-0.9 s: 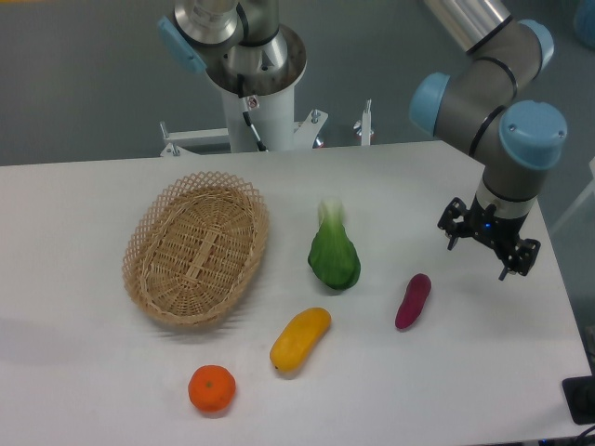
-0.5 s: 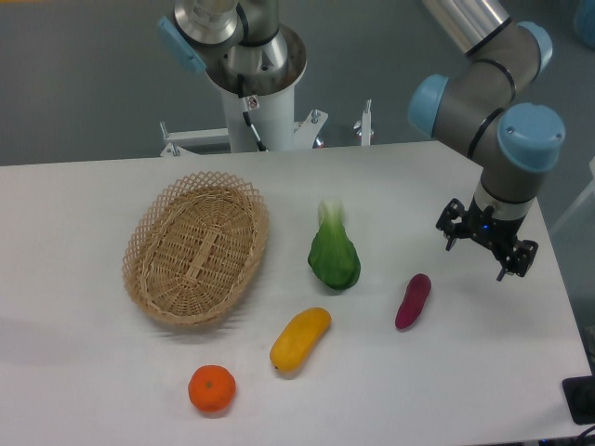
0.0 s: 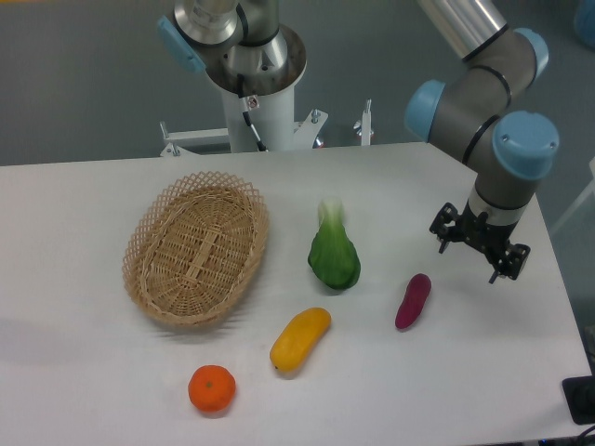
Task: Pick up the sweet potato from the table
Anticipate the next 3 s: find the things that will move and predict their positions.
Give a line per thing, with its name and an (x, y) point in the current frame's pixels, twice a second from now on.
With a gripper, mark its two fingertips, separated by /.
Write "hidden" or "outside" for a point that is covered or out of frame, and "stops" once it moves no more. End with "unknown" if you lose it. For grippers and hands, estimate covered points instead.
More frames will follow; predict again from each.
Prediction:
purple sweet potato: (413, 301) (413, 301) (413, 301) (414, 300) (418, 295) (448, 282) (475, 263)
gripper: (494, 277)/(448, 249) (465, 302)/(419, 276) (448, 312)/(405, 285) (426, 313)/(397, 294) (424, 303)/(416, 298) (451, 290)/(442, 286) (482, 266)/(472, 263)

